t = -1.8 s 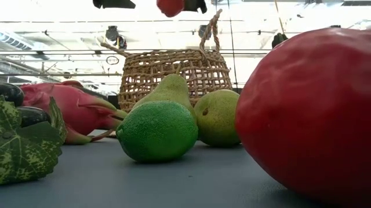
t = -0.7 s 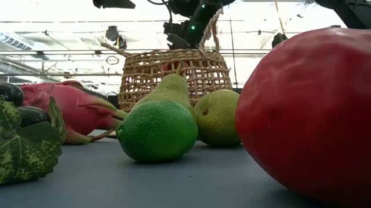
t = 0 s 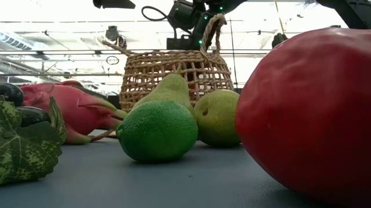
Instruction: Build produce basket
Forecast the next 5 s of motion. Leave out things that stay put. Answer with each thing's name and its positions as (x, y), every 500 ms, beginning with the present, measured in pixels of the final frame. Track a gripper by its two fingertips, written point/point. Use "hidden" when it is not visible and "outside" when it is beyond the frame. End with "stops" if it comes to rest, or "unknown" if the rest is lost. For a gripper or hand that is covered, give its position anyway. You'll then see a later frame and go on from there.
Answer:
small red fruit: (183, 82) (183, 81) (185, 83) (187, 93) (187, 96) (188, 97) (188, 99) hidden hidden hidden hidden
robot's right gripper: (182, 91)/(183, 86) (177, 88)/(173, 84) (176, 87)/(177, 88) (182, 91)/(185, 91) (183, 91)/(185, 91) (185, 92)/(187, 92) (185, 92)/(187, 92) (185, 91)/(186, 92) (184, 92)/(185, 91) (178, 42)/(180, 44) outside/(217, 2)

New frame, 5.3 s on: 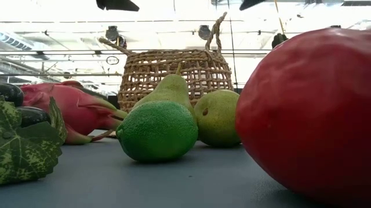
robot's right gripper: outside/(243, 11) (277, 28)/(271, 38) (309, 79)/(292, 79) (323, 98)/(292, 94) (330, 119)/(297, 110) (323, 123)/(304, 117) (320, 122)/(310, 118) (324, 122)/(316, 119) (325, 121)/(322, 120) (318, 118)/(318, 118) (309, 110)/(305, 108)

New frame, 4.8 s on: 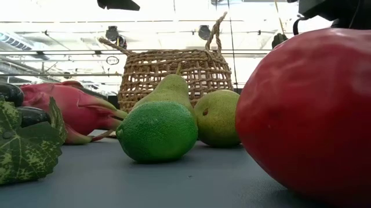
robot's right gripper: (308, 113)/(308, 113) (313, 113)/(300, 108) (311, 116)/(299, 111) (315, 119)/(302, 114) (314, 124)/(302, 119) (295, 110)/(291, 108) (318, 106)/(310, 103) (320, 116)/(308, 113) (319, 118)/(307, 116) (319, 119)/(308, 118) (324, 124)/(319, 124)

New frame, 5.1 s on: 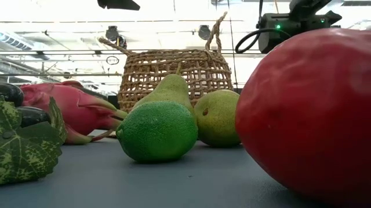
robot's left gripper: (141, 8)/outside (141, 8)/outside (141, 8)/outside (142, 6)/outside (165, 0)/outside outside outside outside outside outside outside
robot's right gripper: (323, 124)/(320, 124) (315, 120)/(315, 120) (291, 103)/(291, 103) (266, 70)/(266, 70) (234, 5)/(234, 5) outside outside outside outside outside outside

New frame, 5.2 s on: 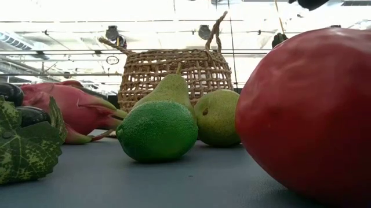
red tomato: hidden (188, 0) (189, 0) (190, 0) (190, 0) (190, 0) (184, 0) (182, 12) (182, 35) (185, 54) (187, 73)
robot's left gripper: outside outside outside outside outside outside outside outside (181, 37)/(189, 36) (179, 59)/(188, 60) (180, 75)/(189, 76)

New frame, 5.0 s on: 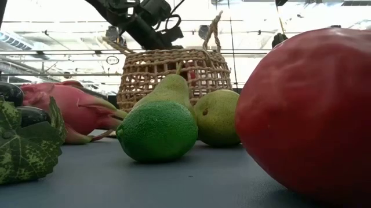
red tomato: (187, 73) (192, 69) (194, 72) (193, 81) (192, 89) hidden hidden hidden hidden hidden hidden
robot's left gripper: (180, 75)/(189, 76) (187, 62)/(194, 66) (190, 70)/(196, 72) (187, 83)/(196, 84) (185, 90)/(195, 92) (184, 90)/(195, 93) (186, 77)/(197, 79) (181, 27)/(192, 23) (151, 2)/outside (136, 5)/outside (135, 3)/outside
robot's right gripper: outside outside outside outside outside outside outside outside outside/(253, 3) (273, 6)/(263, 24) (356, 33)/(333, 53)

